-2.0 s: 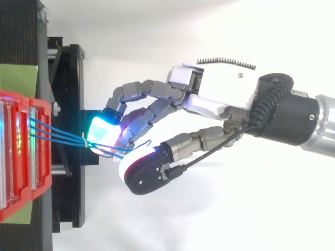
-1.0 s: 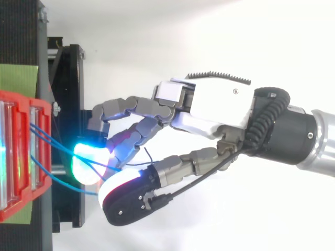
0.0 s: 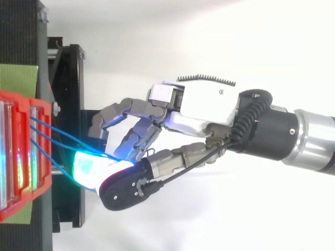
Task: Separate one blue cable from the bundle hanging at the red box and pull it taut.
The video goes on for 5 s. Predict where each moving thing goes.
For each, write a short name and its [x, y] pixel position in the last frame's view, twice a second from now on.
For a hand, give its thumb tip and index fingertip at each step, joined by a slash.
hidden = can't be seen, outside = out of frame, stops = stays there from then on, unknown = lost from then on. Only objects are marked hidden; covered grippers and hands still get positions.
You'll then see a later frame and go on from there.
blue cable: [96, 151] [97, 131] [103, 132] [107, 133] [112, 130] [116, 124] [119, 119] [120, 115] [121, 111] [117, 105] [108, 103]
blue cable: [91, 153] [94, 144] [99, 140] [104, 141] [108, 138] [112, 133] [114, 130] [115, 132] [116, 135] [114, 140] [109, 157]
blue cable: [90, 188] [94, 172] [98, 172] [107, 168] [114, 168] [118, 166] [121, 164] [119, 162] [115, 159] [109, 159] [93, 166]
five-fingered robot hand: [99, 192]/[87, 186] [105, 159]/[93, 154] [106, 165]/[95, 159] [110, 172]/[102, 164] [112, 157]/[110, 162] [117, 153]/[115, 157] [118, 145]/[118, 153] [120, 149]/[120, 149] [126, 153]/[122, 143] [127, 144]/[122, 136] [139, 157]/[119, 133]

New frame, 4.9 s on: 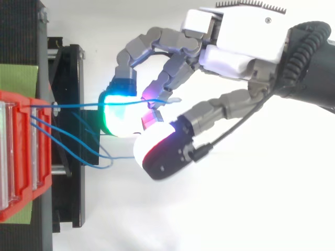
blue cable: [107, 104] [113, 98] [118, 91] [124, 90] [126, 99] [127, 107] [126, 110] [126, 115] [129, 117] [131, 120] [132, 121]
blue cable: [109, 157] [111, 156] [112, 154] [113, 152] [113, 153] [113, 153] [113, 152] [112, 157] [112, 158] [111, 159] [111, 162]
blue cable: [92, 166] [94, 165] [96, 164] stops
five-fingered robot hand: [140, 162]/[119, 134] [133, 134]/[120, 127] [125, 106]/[121, 119] [118, 91]/[124, 116] [124, 107]/[125, 118] [125, 120]/[125, 123] [122, 126]/[124, 126] [124, 131]/[124, 128] [125, 135]/[125, 130] [126, 139]/[127, 133] [126, 141]/[127, 135]

